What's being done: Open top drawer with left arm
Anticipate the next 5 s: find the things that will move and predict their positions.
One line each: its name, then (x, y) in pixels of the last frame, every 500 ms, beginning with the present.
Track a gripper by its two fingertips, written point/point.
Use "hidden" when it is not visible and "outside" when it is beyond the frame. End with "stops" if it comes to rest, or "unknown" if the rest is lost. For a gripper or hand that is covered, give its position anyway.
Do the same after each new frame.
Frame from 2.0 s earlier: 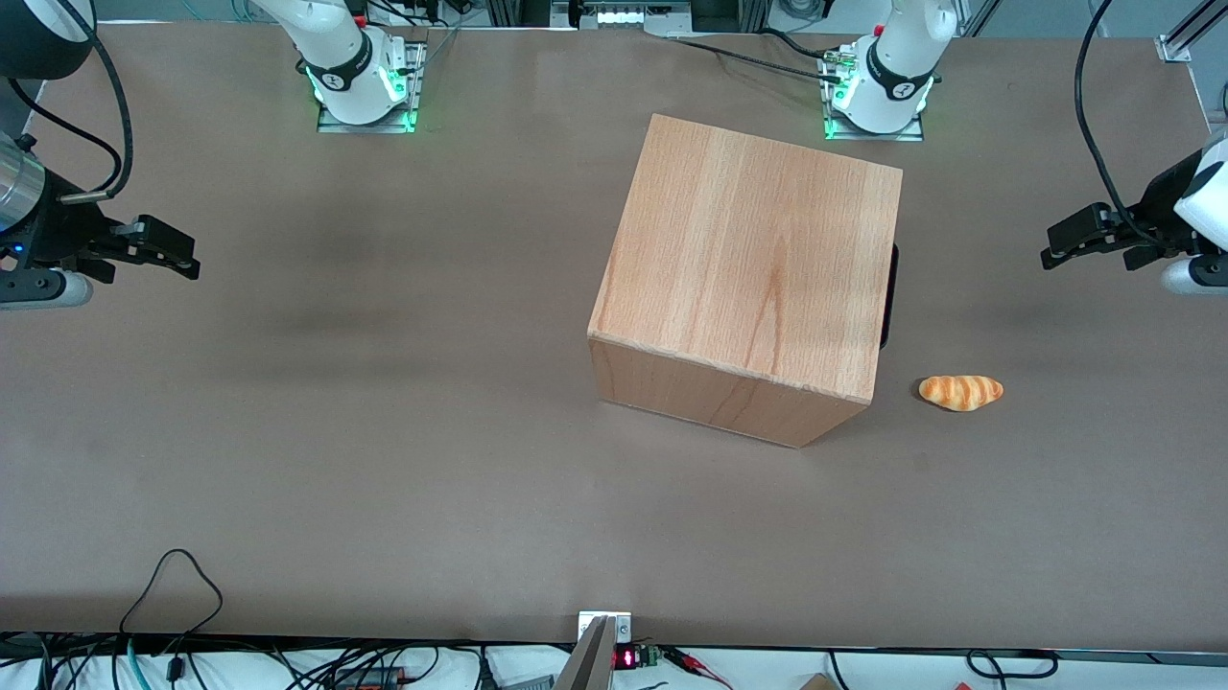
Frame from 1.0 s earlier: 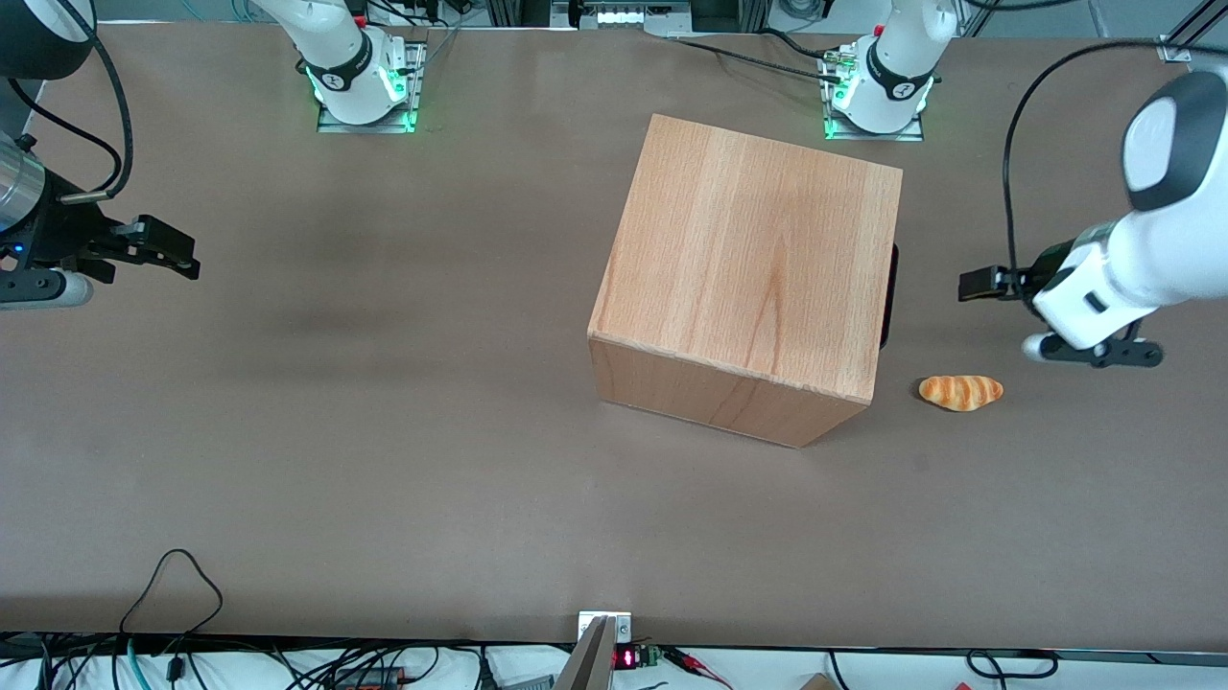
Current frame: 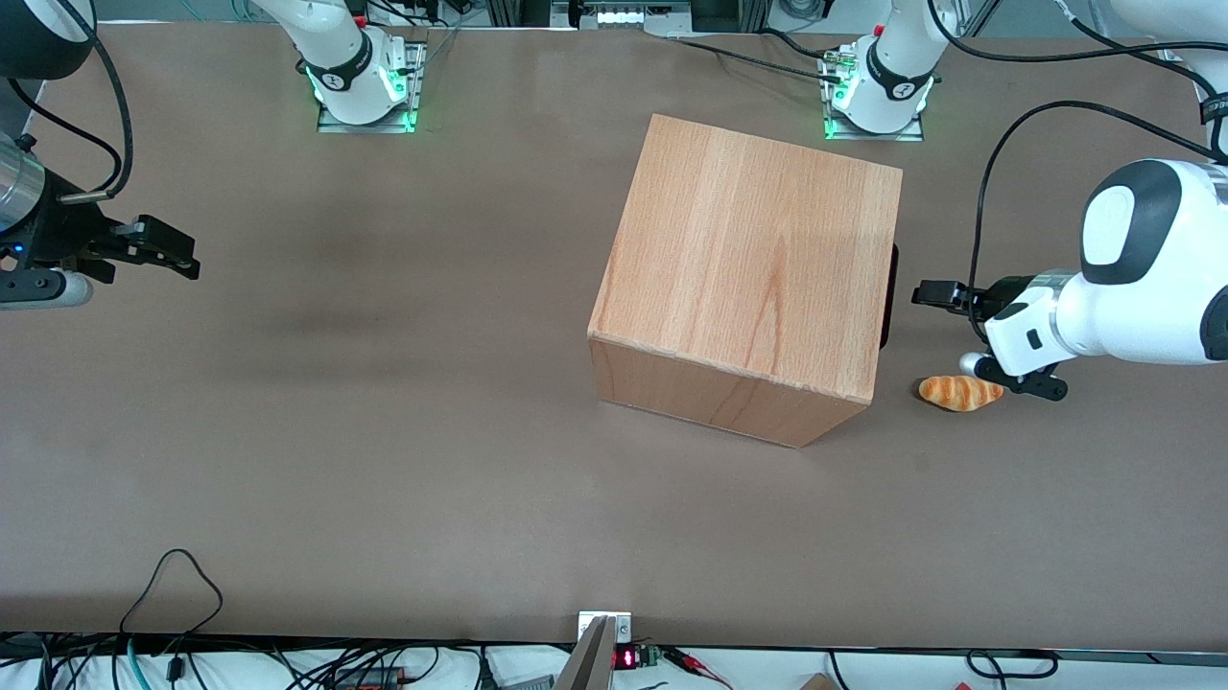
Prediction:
wooden top drawer with black handle: (771, 295) (771, 295) (771, 295) (772, 295) (776, 296) (779, 297) (803, 301) (840, 307) (877, 314) (917, 320) (948, 326)
gripper: (916, 296)/(969, 313) (900, 285)/(948, 304) (892, 288)/(939, 307) (883, 289)/(929, 308) (876, 301)/(922, 319) (875, 309)/(921, 326) (896, 320)/(943, 334) (941, 336)/(986, 346) (975, 347)/(1019, 355) (1013, 358)/(1055, 369) (1045, 364)/(1086, 374)

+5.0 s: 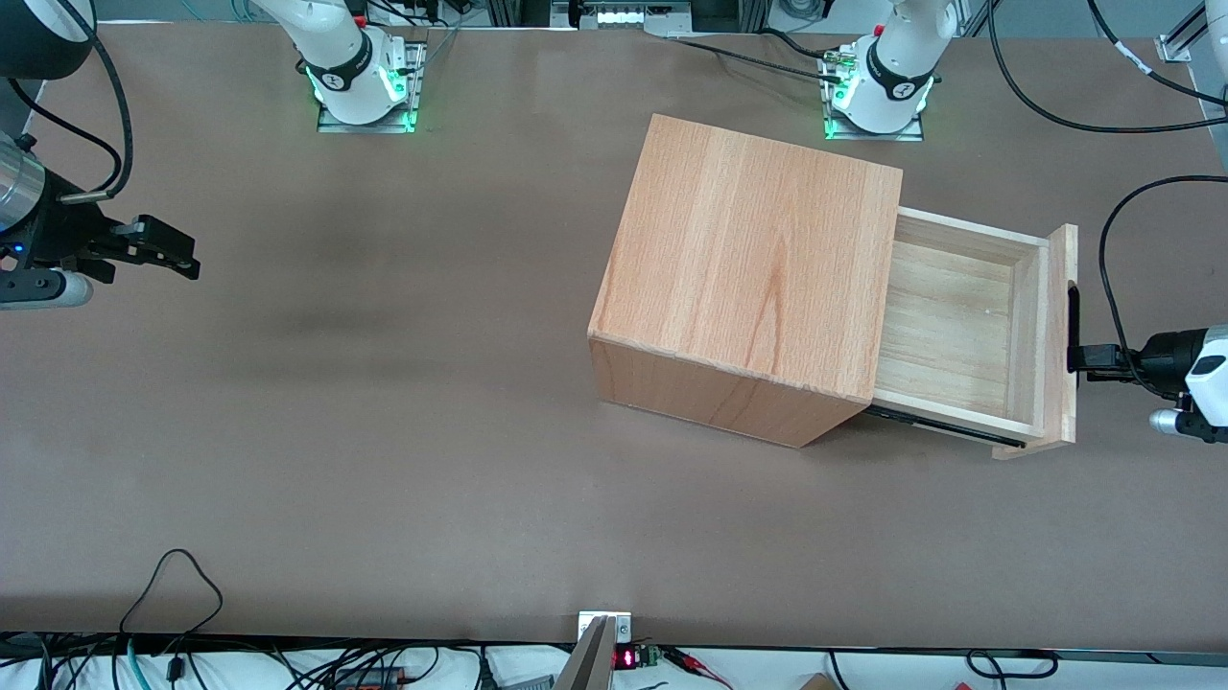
gripper: (1045, 364)/(1086, 374) (1056, 367)/(1097, 376) (1058, 369)/(1099, 378) (1059, 369)/(1100, 381) (1062, 369)/(1104, 382) (1075, 365)/(1117, 380) (1087, 356)/(1129, 372) (1114, 342)/(1163, 360) (1099, 300)/(1163, 313) (1040, 275)/(1111, 282) (1017, 255)/(1092, 259)

